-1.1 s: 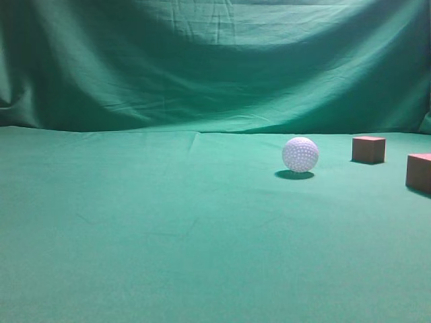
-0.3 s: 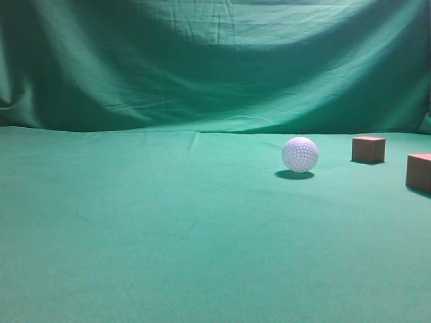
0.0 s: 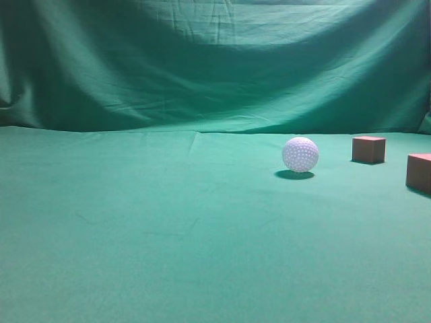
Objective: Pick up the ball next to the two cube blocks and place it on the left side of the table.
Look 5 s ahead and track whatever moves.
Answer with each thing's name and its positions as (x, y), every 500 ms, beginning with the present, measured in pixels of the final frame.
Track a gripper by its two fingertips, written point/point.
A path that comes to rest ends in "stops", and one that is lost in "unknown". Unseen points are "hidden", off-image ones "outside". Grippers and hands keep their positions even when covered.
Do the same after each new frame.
white dimpled ball: (300, 155) (300, 155) (300, 155) (300, 155) (300, 155) (297, 147) (224, 88) (114, 40) (76, 80) (38, 120) (15, 144)
black robot gripper: outside outside outside (366, 45)/(420, 55) (277, 117)/(339, 125) (273, 149)/(319, 152) (206, 88)/(239, 92) (98, 29)/(129, 40) (61, 52)/(95, 63) (24, 74)/(60, 86) (15, 24)/(32, 31)

